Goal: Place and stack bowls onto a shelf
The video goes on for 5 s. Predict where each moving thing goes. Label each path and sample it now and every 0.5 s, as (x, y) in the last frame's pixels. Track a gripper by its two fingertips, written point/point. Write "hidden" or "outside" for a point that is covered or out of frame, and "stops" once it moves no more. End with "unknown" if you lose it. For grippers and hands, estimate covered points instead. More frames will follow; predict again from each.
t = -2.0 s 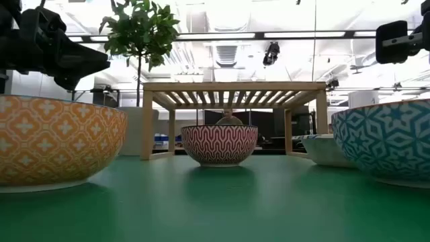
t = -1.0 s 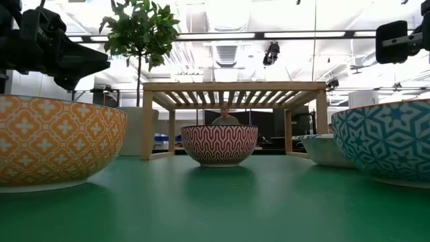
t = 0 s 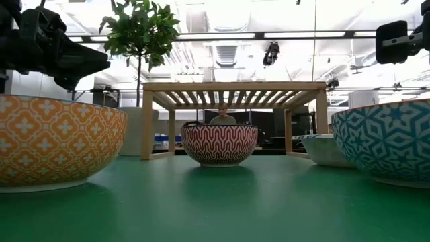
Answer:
robot's left gripper: (109, 64)/(106, 59) (109, 65)/(106, 59) (109, 64)/(106, 59) (109, 64)/(106, 59) (109, 51)/(106, 41) (108, 47)/(107, 36) (113, 27)/(109, 16) outside (126, 12)/(123, 4) (122, 19)/(115, 18) (114, 26)/(108, 21)
robot's right gripper: outside outside outside outside outside (351, 17)/(351, 17) outside outside (322, 8)/(322, 9) (282, 8)/(282, 8) (229, 45)/(229, 45)

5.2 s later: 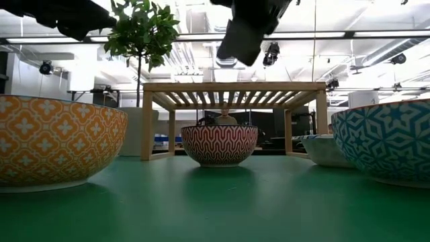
red patterned bowl: (219, 145) (219, 145) (219, 145) (219, 145) (219, 145) (219, 145) (216, 134) (184, 57) (181, 43) (192, 60) (204, 77)
robot's left gripper: (113, 22)/(107, 16) (102, 17)/(92, 8) (101, 18)/(91, 8) (108, 10)/(100, 2) (108, 10)/(100, 3) stops
robot's right gripper: (222, 59)/(222, 59) (219, 53)/(219, 54) (192, 31)/(192, 31) (214, 59)/(214, 59) (211, 92)/(211, 98) (215, 140)/(216, 141) (214, 131)/(214, 131) (179, 35)/(179, 35) (183, 2)/(183, 2) (198, 60)/(198, 60) (199, 74)/(199, 74)

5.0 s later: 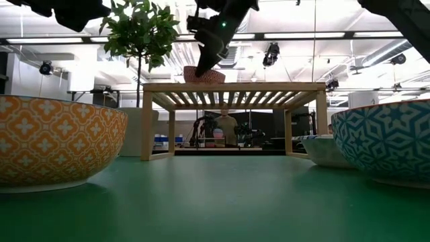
wide white bowl: (337, 150) (337, 150) (337, 150) (337, 150) (337, 150) (337, 150) (337, 150) (337, 150) (328, 143) (318, 136) (266, 76)
robot's right gripper: (199, 74)/(199, 74) (199, 74)/(199, 74) (199, 60)/(201, 61) (201, 2)/(204, 8) (245, 6)/(246, 10) (273, 44)/(274, 47) (303, 87)/(311, 94) (306, 128)/(317, 129) (308, 151)/(317, 149) (305, 138)/(306, 138) (248, 50)/(249, 51)

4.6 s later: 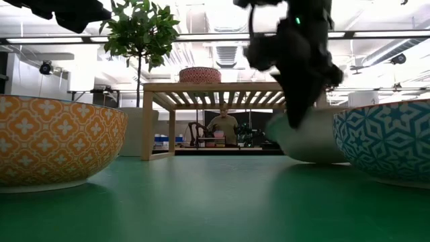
wide white bowl: (316, 135) (254, 61) (240, 34) (259, 38) (266, 56) (264, 72) (260, 77) stops
robot's left gripper: (108, 16)/(101, 10) (109, 14)/(101, 8) (109, 14)/(101, 8) (109, 14)/(101, 8) (109, 14)/(101, 8) (109, 14)/(101, 8) (109, 14)/(101, 8) (109, 14)/(101, 8) (109, 14)/(101, 8) (109, 10)/(103, 1) (106, 19)/(99, 6)
robot's right gripper: (295, 126)/(295, 126) (238, 23)/(238, 23) outside (253, 15)/(253, 15) (258, 51)/(258, 51) (255, 69)/(255, 68) (249, 74)/(251, 73) (251, 65)/(255, 64) (238, 31)/(241, 32) (245, 1)/(244, 4) outside

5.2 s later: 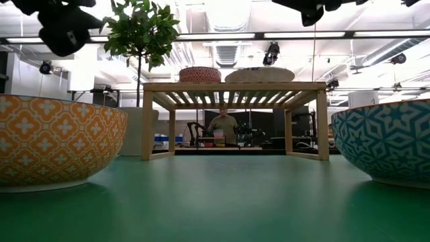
dark blue patterned bowl: hidden hidden hidden hidden hidden hidden hidden (177, 34) (183, 51) (192, 48) (194, 42)
robot's left gripper: (98, 27)/(91, 12) (42, 84)/(26, 78) (32, 115)/(13, 115) (40, 132)/(29, 134) (42, 131)/(41, 131) (53, 107)/(53, 107) (126, 28)/(126, 28) (168, 26)/(168, 26) (175, 44)/(175, 44) (183, 44)/(183, 44) (193, 32)/(193, 32)
robot's right gripper: outside outside outside outside/(275, 1) (279, 0)/(276, 3) (279, 2)/(276, 5) (281, 9)/(278, 12) (281, 10)/(279, 13) (282, 10)/(279, 13) stops

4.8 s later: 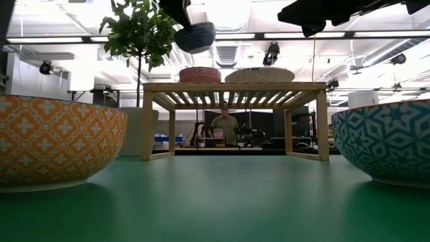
dark blue patterned bowl: (195, 38) (193, 49) (199, 63) (200, 67) stops
robot's left gripper: (189, 30)/(189, 30) (187, 38)/(187, 38) (192, 53)/(192, 53) (194, 61)/(194, 61) (196, 59)/(195, 58) (204, 46)/(203, 46) (202, 65)/(202, 65) (202, 67)/(202, 67) (202, 69)/(202, 69) (202, 68)/(202, 68) (199, 41)/(199, 41)

